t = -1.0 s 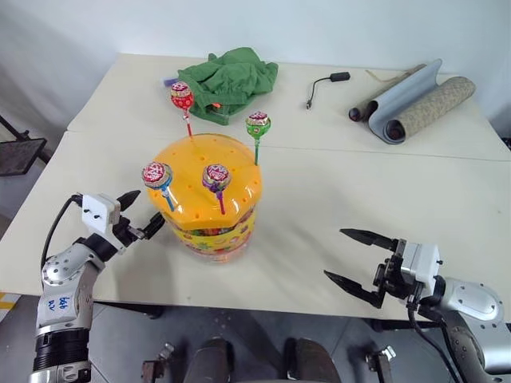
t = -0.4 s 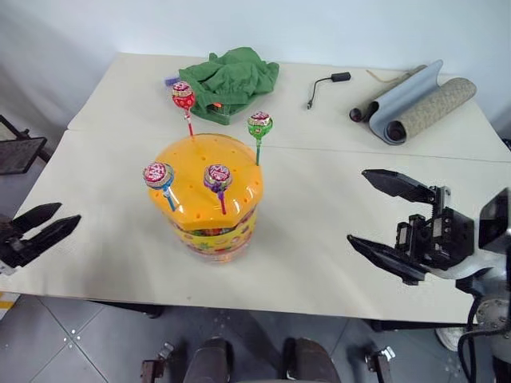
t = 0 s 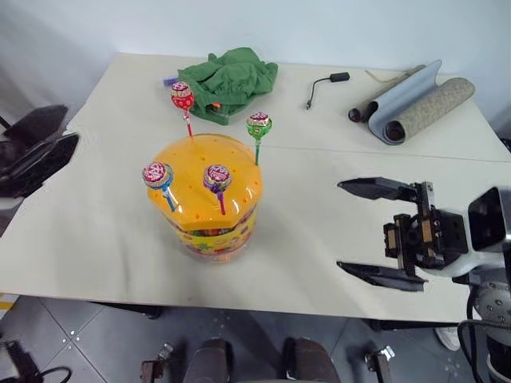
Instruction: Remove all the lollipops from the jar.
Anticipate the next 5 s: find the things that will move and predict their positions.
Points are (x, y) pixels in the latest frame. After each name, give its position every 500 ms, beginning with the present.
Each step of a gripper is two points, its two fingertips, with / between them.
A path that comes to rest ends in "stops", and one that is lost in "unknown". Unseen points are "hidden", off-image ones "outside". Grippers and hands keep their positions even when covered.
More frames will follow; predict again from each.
red lollipop: (184, 103) (179, 102) (190, 104) (195, 101) (194, 96) (102, 99) (104, 214) (121, 199) hidden (119, 202) (115, 203)
blue lollipop: (160, 181) (153, 184) (160, 181) (163, 179) (161, 176) (150, 180) (160, 178) (160, 177) (152, 178) (141, 145) (69, 207)
green lollipop: (258, 132) (258, 134) (264, 134) (269, 136) (266, 134) (257, 136) (269, 136) (267, 134) (259, 135) (264, 130) (254, 136)
purple lollipop: (217, 184) (217, 188) (224, 187) (221, 185) (220, 184) (212, 187) (224, 183) (223, 183) (216, 184) (215, 176) (200, 184)
left gripper: (68, 107)/(79, 135) (176, 107)/(188, 128) (190, 113)/(192, 120) (192, 113)/(196, 125) (198, 109)/(204, 114) (111, 108)/(113, 111) (107, 223)/(111, 226) (97, 184)/(103, 203) (180, 169)/(173, 205) (165, 155)/(168, 160) (82, 211)/(85, 213)
right gripper: (337, 184)/(336, 263) (343, 143)/(338, 209) (341, 147)/(330, 207) (343, 145)/(329, 205) (342, 144)/(328, 204) (340, 143)/(328, 209) (329, 215)/(332, 278) (341, 183)/(340, 256) (333, 195)/(339, 272) (332, 184)/(334, 256) (331, 173)/(328, 238)

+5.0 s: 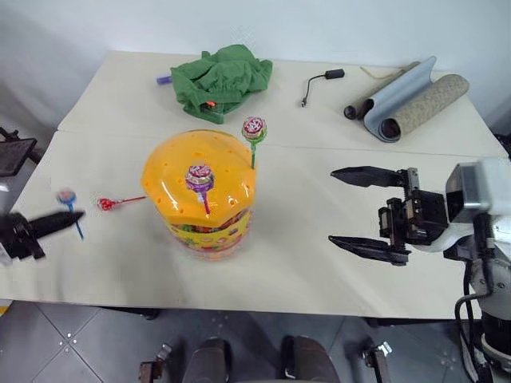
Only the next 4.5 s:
blue lollipop: (69, 207) (105, 240) (105, 255) (102, 257) (105, 255) (103, 257) (102, 256) (107, 252) stops
green lollipop: (254, 136) (258, 137) (255, 136) (249, 136) (292, 106) (349, 204) (370, 256) (380, 270) stops
purple lollipop: (200, 184) (203, 183) (200, 184) (194, 185) (192, 188) (189, 188) (190, 187) (233, 179) (292, 168) (351, 157)
left gripper: (82, 211)/(85, 213) (104, 239)/(109, 243) (76, 180)/(89, 196) (107, 173)/(113, 201) (116, 170)/(119, 203) (121, 201)/(120, 236) (113, 203)/(116, 235) (115, 206)/(119, 239) (125, 211)/(127, 247) (135, 217)/(136, 256)
right gripper: (331, 173)/(328, 238) (315, 181)/(310, 234) (287, 143)/(280, 193) (249, 146)/(241, 165) (281, 119)/(278, 126) (357, 205)/(355, 213) (292, 180)/(299, 215) (267, 171)/(277, 206) (301, 166)/(306, 186) (336, 161)/(336, 167)

